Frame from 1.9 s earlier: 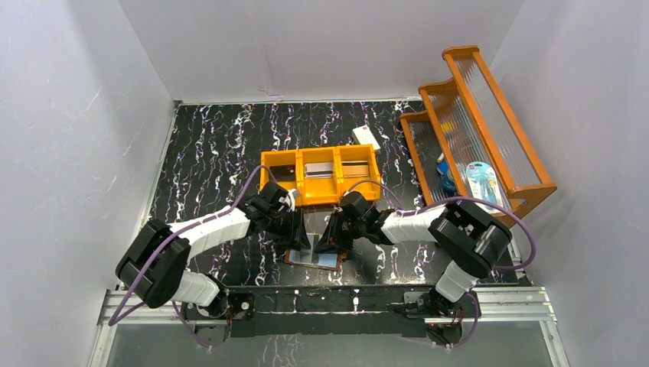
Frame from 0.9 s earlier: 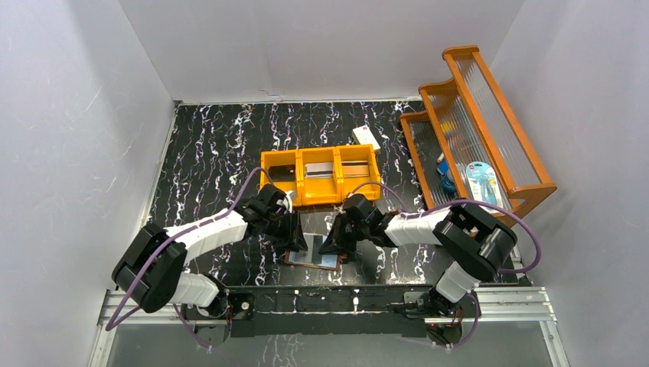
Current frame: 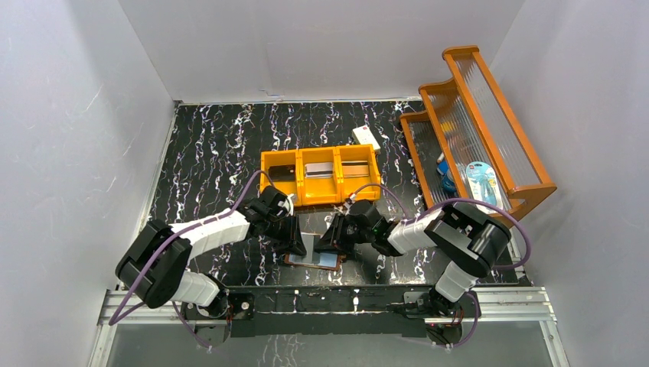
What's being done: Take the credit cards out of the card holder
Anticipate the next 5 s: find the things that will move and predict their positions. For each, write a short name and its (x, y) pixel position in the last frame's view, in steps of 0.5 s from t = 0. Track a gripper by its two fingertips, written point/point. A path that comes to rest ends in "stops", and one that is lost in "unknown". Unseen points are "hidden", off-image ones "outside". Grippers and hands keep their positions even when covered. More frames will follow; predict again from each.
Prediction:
black credit card: (313, 248) (313, 248) (315, 248) (316, 250) (315, 250) (317, 248) (319, 245) (320, 240) (319, 233) (317, 226) (315, 224)
robot's left gripper: (303, 253)/(305, 253) (303, 253)/(305, 253) (301, 253)/(304, 252) (303, 254)/(305, 254) (303, 254)/(305, 254) (303, 254)/(306, 253) (299, 249)/(309, 248) (290, 226)/(303, 221) (303, 226)/(309, 221) stops
robot's right gripper: (316, 246)/(320, 249) (318, 247)/(318, 247) (322, 246)/(322, 246) (318, 248)/(321, 250) (317, 249)/(320, 250) (321, 246)/(321, 246) (327, 244)/(327, 244) (327, 237)/(327, 237) (327, 229)/(327, 229) (323, 223)/(323, 223) (322, 224)/(322, 224)

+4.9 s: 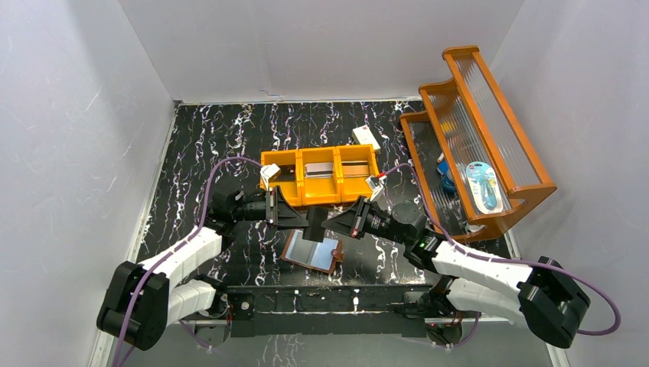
black credit card: (315, 224) (312, 224) (312, 225) (311, 219) (295, 208) (281, 187) (280, 180) (280, 177) (281, 174) hidden hidden
robot's left gripper: (308, 225)/(308, 223) (308, 223)/(308, 223) (308, 223)/(308, 223) (307, 216)/(307, 216) (290, 206)/(290, 206) (278, 184)/(278, 184) (273, 178)/(273, 178) (277, 169)/(277, 169) (280, 169)/(280, 169) (281, 170)/(281, 170) (280, 175)/(281, 180)
robot's right gripper: (323, 223)/(323, 223) (321, 223)/(321, 223) (322, 225)/(322, 226) (326, 225)/(332, 229) (334, 222)/(342, 229) (338, 226)/(347, 235) (341, 225)/(349, 233) (349, 226)/(357, 236) (351, 227)/(359, 238) stops

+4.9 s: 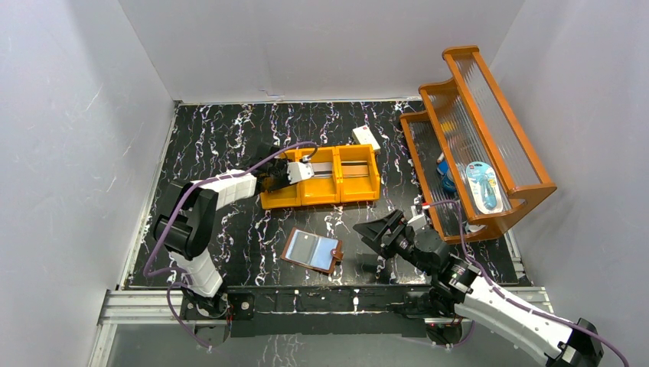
robot's left gripper: (280, 175)/(281, 180) (275, 148)/(285, 159) (259, 191)/(278, 195) (242, 207)/(264, 204) (239, 212)/(262, 209) (238, 212)/(261, 209) (274, 230)/(290, 227) (284, 252)/(300, 248) (291, 259)/(305, 257) (290, 256)/(305, 254) (244, 225)/(268, 218)
robot's right gripper: (355, 226)/(363, 238) (354, 229)/(365, 241) (332, 219)/(350, 227) (311, 233)/(330, 236) (308, 253)/(323, 253) (323, 252)/(339, 251) (329, 248)/(345, 247) (327, 247)/(343, 247) (328, 246)/(346, 247) (324, 229)/(345, 231) (311, 241)/(333, 243)

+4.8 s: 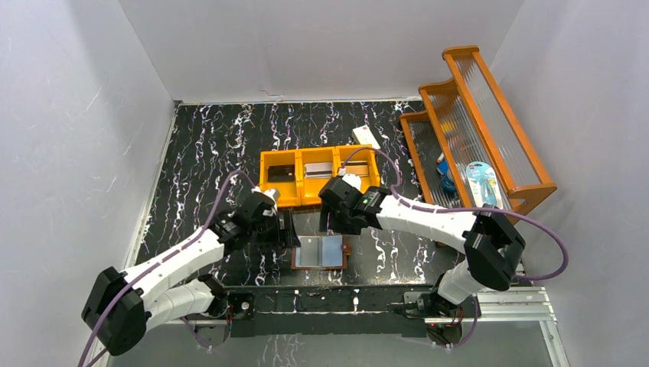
robot's left gripper: (281, 246)/(300, 244) (241, 223)/(267, 217) (233, 216)/(260, 209) (235, 219)/(263, 212) (236, 219)/(263, 212) (244, 219)/(270, 213) (275, 242)/(290, 236) (289, 257)/(301, 252) (297, 254)/(302, 252) (304, 253)/(304, 252) (307, 252)/(312, 251)
robot's right gripper: (320, 230)/(342, 232) (309, 243)/(331, 245) (298, 246)/(321, 246) (299, 247)/(321, 247) (300, 248)/(321, 247) (300, 246)/(320, 247) (297, 245)/(317, 248) (298, 244)/(317, 248) (298, 244)/(317, 248) (297, 243)/(318, 248) (300, 227)/(322, 233)

